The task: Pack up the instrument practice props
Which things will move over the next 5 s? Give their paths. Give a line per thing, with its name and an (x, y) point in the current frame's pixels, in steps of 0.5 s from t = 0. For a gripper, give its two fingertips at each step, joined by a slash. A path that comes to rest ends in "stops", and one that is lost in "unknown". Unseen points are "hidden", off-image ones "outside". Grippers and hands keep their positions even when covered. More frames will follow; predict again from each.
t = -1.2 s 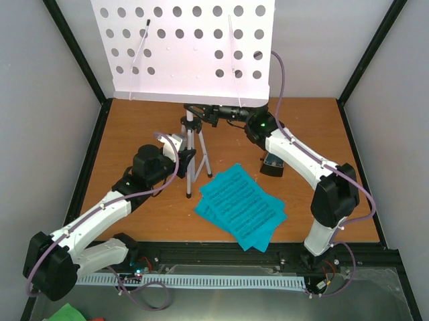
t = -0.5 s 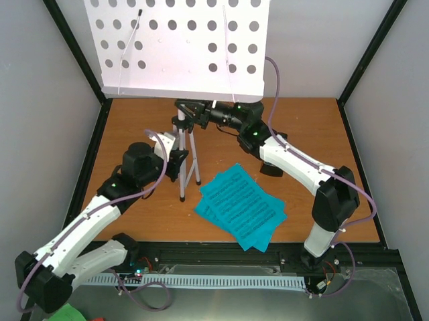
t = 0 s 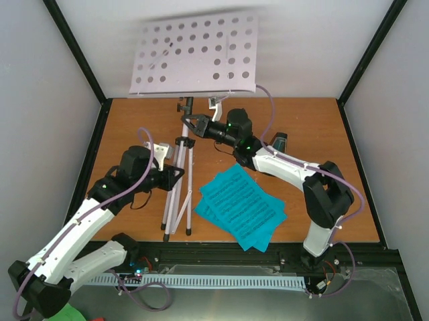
white perforated music stand: (192, 127) (191, 140) (191, 151) (190, 162) (194, 167) (196, 171) stops
robot's left gripper: (179, 169)/(182, 170) (178, 181)/(181, 181) (180, 186)/(183, 186) (183, 184)/(186, 184) (185, 183)/(188, 182) (185, 182)/(188, 182) (176, 167)/(197, 166) (178, 187)/(201, 187) (175, 188)/(197, 189) (176, 191)/(194, 192) (181, 192)/(191, 193)
robot's right gripper: (181, 119)/(184, 119) (181, 140)/(185, 142) (183, 150)/(186, 152) (185, 150)/(188, 151) (187, 149)/(193, 151) (190, 144)/(200, 144) (210, 120)/(228, 115) (250, 138)/(275, 132) (254, 145)/(280, 140) (254, 148)/(280, 143) (256, 148)/(282, 144)

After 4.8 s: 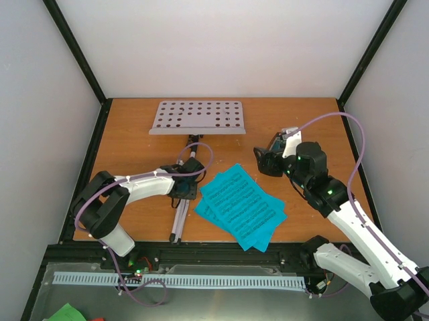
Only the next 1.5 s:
robot's left gripper: (180, 192)/(191, 193) (180, 190)/(203, 191) (189, 138)/(211, 140) (90, 139)/(108, 127)
robot's right gripper: (255, 148)/(281, 144) (258, 148)/(284, 144) (259, 117)/(286, 113) (327, 125)/(350, 137)

